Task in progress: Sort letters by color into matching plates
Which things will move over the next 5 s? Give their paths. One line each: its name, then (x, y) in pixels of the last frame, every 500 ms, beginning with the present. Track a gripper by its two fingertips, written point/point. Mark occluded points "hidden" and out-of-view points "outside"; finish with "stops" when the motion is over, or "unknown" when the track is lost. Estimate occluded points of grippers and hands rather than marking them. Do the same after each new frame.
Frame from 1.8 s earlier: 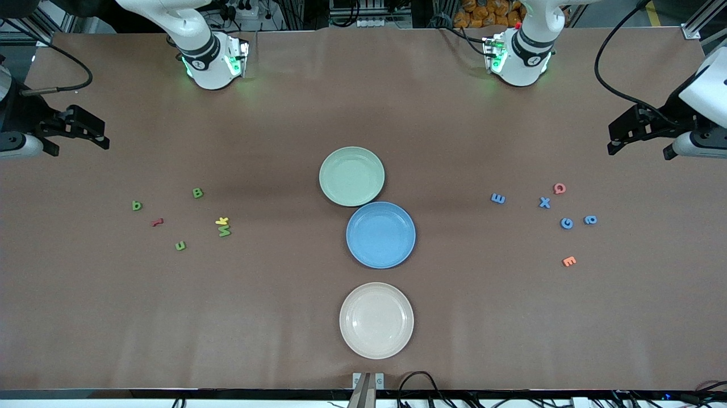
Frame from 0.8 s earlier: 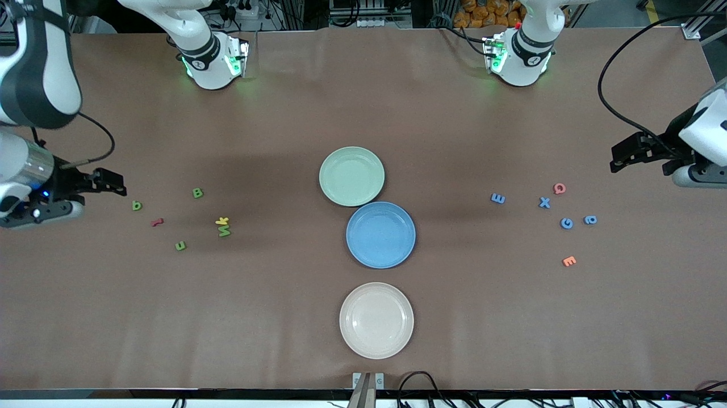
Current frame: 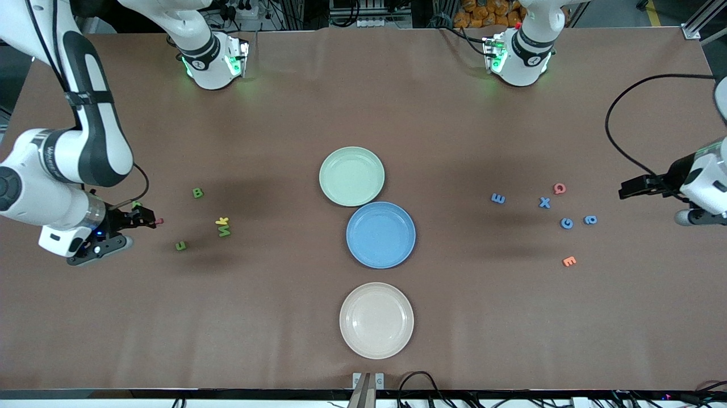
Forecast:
robot's left gripper: (622, 196)/(661, 194) (595, 207)/(628, 204) (596, 205)/(629, 203) (591, 212)/(622, 211) (588, 221)/(618, 219) (582, 224)/(612, 222) (581, 223)/(610, 221) (580, 222)/(609, 220) (581, 222)/(606, 221) (588, 224)/(599, 223) (585, 232)/(597, 232)
robot's right gripper: (123, 237)/(153, 225) (139, 238)/(165, 228) (154, 241)/(177, 232) (163, 242)/(183, 234) (170, 242)/(187, 235) (172, 243)/(189, 236) (173, 245)/(188, 239) (176, 246)/(184, 242) (178, 247)/(186, 244) (201, 241)/(209, 239) (242, 226)/(249, 223)

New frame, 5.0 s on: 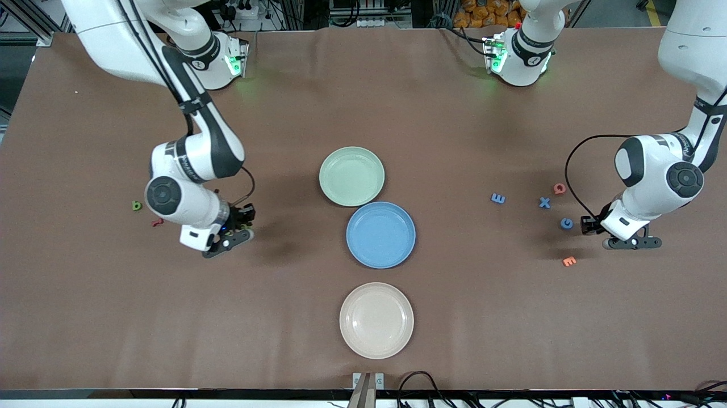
robot's left gripper: (585, 232)/(597, 232) (570, 238)/(582, 238) (536, 239)/(548, 238) (500, 240)/(512, 237) (455, 238)/(467, 234) (420, 236)/(431, 232) (398, 240)/(409, 236) (385, 242)/(405, 234) (405, 251)/(433, 241) (445, 249)/(475, 240) (492, 240)/(521, 231)
robot's right gripper: (240, 227)/(248, 223) (294, 202)/(302, 199) (315, 188)/(323, 184) (331, 176)/(338, 172) (329, 175)/(345, 168) (315, 180)/(343, 170) (277, 189)/(308, 183) (250, 203)/(282, 198) (222, 210)/(255, 206) (193, 216)/(225, 210) (199, 224)/(229, 216)

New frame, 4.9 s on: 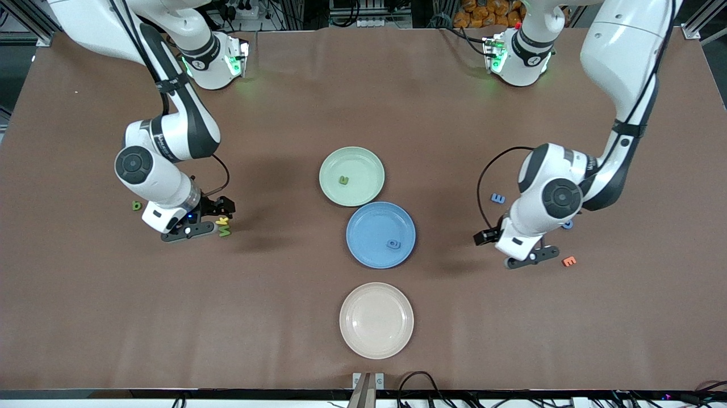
robot's left gripper: (482, 242)/(511, 233) (522, 228)/(551, 219) (543, 225)/(570, 214) (569, 229)/(592, 215) (552, 232)/(572, 215) (553, 232)/(572, 215) (554, 231)/(573, 215) (558, 230)/(571, 219) (561, 228)/(569, 221) (556, 234)/(565, 227) (533, 240)/(543, 234)
robot's right gripper: (198, 223)/(229, 216) (202, 223)/(228, 217) (208, 227)/(230, 221) (212, 233)/(232, 227) (214, 234)/(233, 229) (216, 234)/(233, 229) (218, 235)/(229, 231) (218, 236)/(228, 233) (220, 240)/(231, 236) (244, 231)/(255, 228) (295, 205)/(306, 204)

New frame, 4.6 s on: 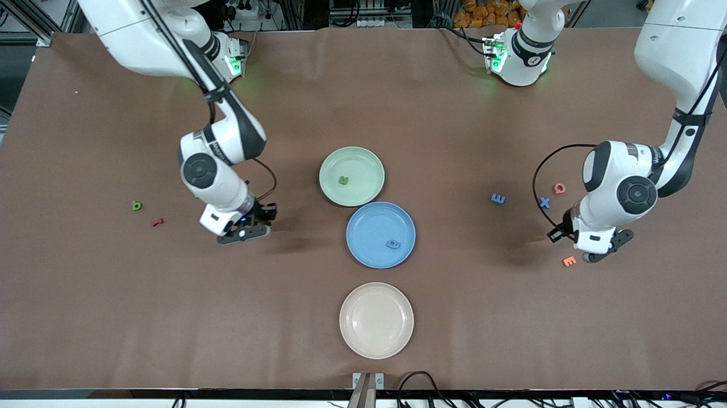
robot's left gripper: (553, 235)/(562, 229) (527, 242)/(537, 236) (490, 250)/(500, 243) (445, 248)/(454, 242) (410, 246)/(419, 239) (394, 242)/(409, 232) (407, 249)/(432, 233) (465, 252)/(495, 243) (510, 234)/(544, 232) (521, 218)/(555, 219) (516, 206)/(548, 210)
robot's right gripper: (256, 226)/(267, 224) (304, 200)/(315, 198) (324, 184)/(335, 183) (333, 174)/(344, 174) (328, 173)/(347, 174) (320, 174)/(347, 176) (299, 182)/(327, 184) (270, 187)/(297, 186) (236, 191)/(263, 188) (209, 192)/(235, 187) (187, 195)/(213, 187)

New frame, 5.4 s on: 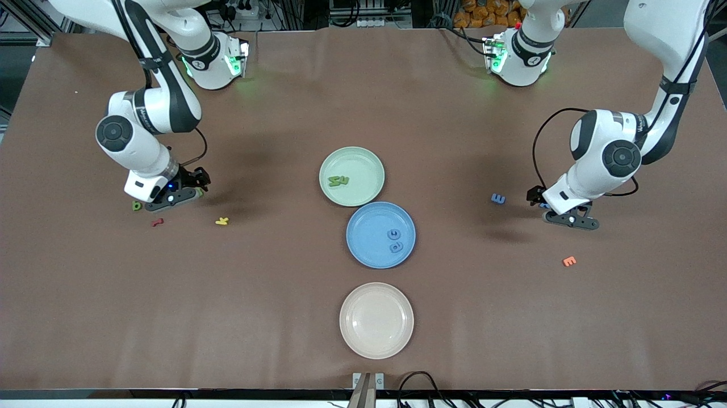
robot's left gripper: (533, 204)/(564, 209) (529, 200)/(559, 206) (531, 200)/(559, 206) (530, 200)/(558, 206) (542, 205)/(553, 207) (541, 206)/(551, 207) (529, 212)/(539, 213) (519, 217)/(530, 216) (508, 223)/(519, 222) (497, 234)/(507, 232) (483, 243)/(494, 240)
robot's right gripper: (180, 197)/(205, 189) (175, 199)/(199, 190) (182, 199)/(202, 190) (186, 195)/(204, 187) (188, 193)/(206, 185) (190, 192)/(204, 186) (194, 191)/(201, 188) (194, 192)/(202, 189) (205, 198)/(212, 195) (232, 199)/(240, 197) (264, 193)/(272, 191)

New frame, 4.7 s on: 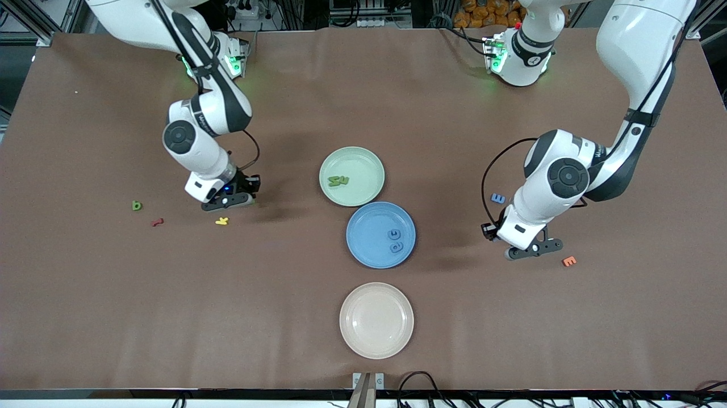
robot's left gripper: (490, 238)/(501, 235) (477, 246)/(488, 243) (462, 253)/(471, 249) (435, 248)/(445, 244) (403, 232)/(413, 228) (382, 229)/(396, 225) (400, 231)/(430, 222) (443, 237)/(470, 222) (468, 238)/(489, 217) (480, 229)/(494, 205) (493, 223)/(505, 198)
robot's right gripper: (246, 197)/(254, 195) (278, 189)/(286, 188) (310, 182)/(317, 182) (336, 177)/(344, 178) (330, 176)/(351, 177) (311, 177)/(340, 179) (276, 186)/(307, 186) (234, 193)/(265, 192) (187, 200)/(217, 197) (151, 204)/(180, 201) (126, 207)/(154, 203)

